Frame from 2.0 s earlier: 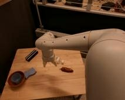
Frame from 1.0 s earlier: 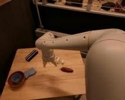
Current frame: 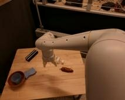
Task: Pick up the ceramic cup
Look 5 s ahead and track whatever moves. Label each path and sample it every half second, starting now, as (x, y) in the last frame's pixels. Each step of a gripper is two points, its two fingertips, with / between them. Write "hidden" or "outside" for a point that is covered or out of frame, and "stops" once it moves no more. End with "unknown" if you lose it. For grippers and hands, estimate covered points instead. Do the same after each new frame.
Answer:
robot's right gripper: (44, 66)/(56, 64) (43, 65)/(56, 63) (34, 64)/(46, 59) (24, 67)/(33, 58) (18, 71)/(26, 61) (15, 77)/(23, 66) (12, 78)/(20, 67) (11, 80)/(19, 69) (12, 82)/(19, 71) (12, 83)/(15, 76) (10, 82)/(13, 75)

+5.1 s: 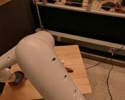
robot's right gripper: (10, 83)/(13, 76) (10, 84)/(13, 77) (8, 87)/(13, 76) (8, 87)/(13, 76) (8, 86)/(13, 75) (9, 84)/(14, 74) (11, 83)/(14, 77) (10, 83)/(13, 77) (10, 85)/(13, 78) (8, 88)/(13, 77) (8, 88)/(13, 76)

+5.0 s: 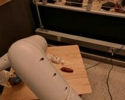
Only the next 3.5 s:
blue-gray ceramic cup: (16, 79) (16, 80) (15, 79) (16, 79) (16, 78) (16, 78) (16, 74) (15, 65)
robot's right gripper: (8, 88)/(13, 76) (8, 86)/(14, 75) (9, 85)/(15, 74) (10, 85)/(15, 74) (11, 83)/(15, 76) (12, 83)/(15, 76) (12, 76)/(13, 75) (10, 68)/(10, 67)

